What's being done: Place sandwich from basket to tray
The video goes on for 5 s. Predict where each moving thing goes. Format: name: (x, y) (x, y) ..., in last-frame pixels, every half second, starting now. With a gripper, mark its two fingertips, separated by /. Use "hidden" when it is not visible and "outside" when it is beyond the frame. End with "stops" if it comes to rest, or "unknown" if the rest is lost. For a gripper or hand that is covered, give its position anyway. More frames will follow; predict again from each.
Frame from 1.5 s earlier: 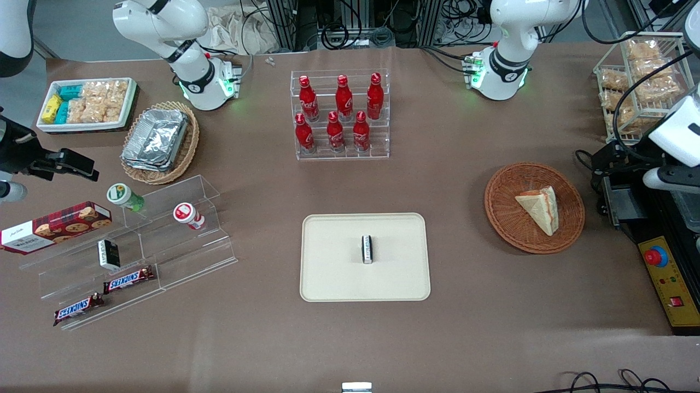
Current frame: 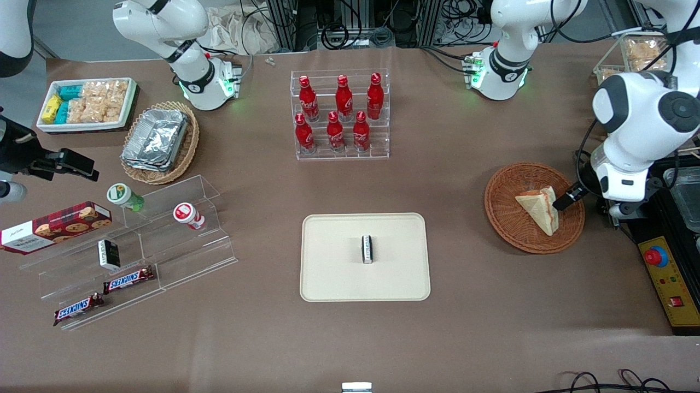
wrapped triangular sandwich: (540, 209) (540, 209) (540, 209) (541, 209) (546, 211) (544, 210) (450, 226) hidden hidden hidden (412, 258)
gripper: (557, 208)/(580, 189) (541, 213)/(560, 194) (532, 216)/(550, 197) (536, 213)/(545, 204) (547, 210)/(551, 206) (543, 208)/(549, 205) (444, 223)/(451, 222) (412, 252)/(418, 251) (407, 254)/(418, 252) (398, 260)/(428, 254) (437, 251)/(472, 241)

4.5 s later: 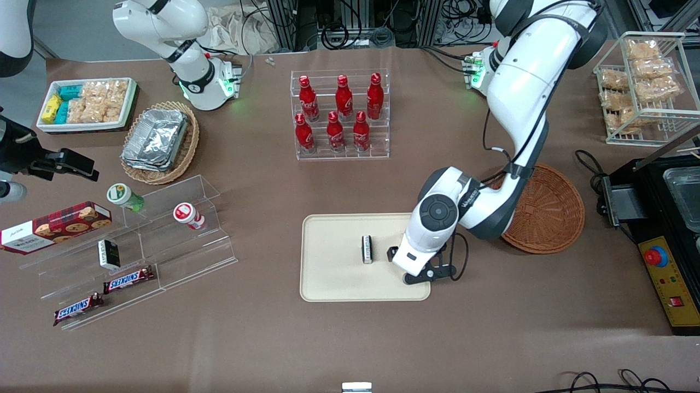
gripper: (398, 260)/(428, 254) (438, 250)/(472, 240) (476, 262)/(513, 248) (516, 247)/(554, 228) (542, 225)/(582, 212) (546, 212)/(588, 203) (573, 186)/(615, 185) (574, 189)/(616, 188) (576, 190)/(617, 189) stops

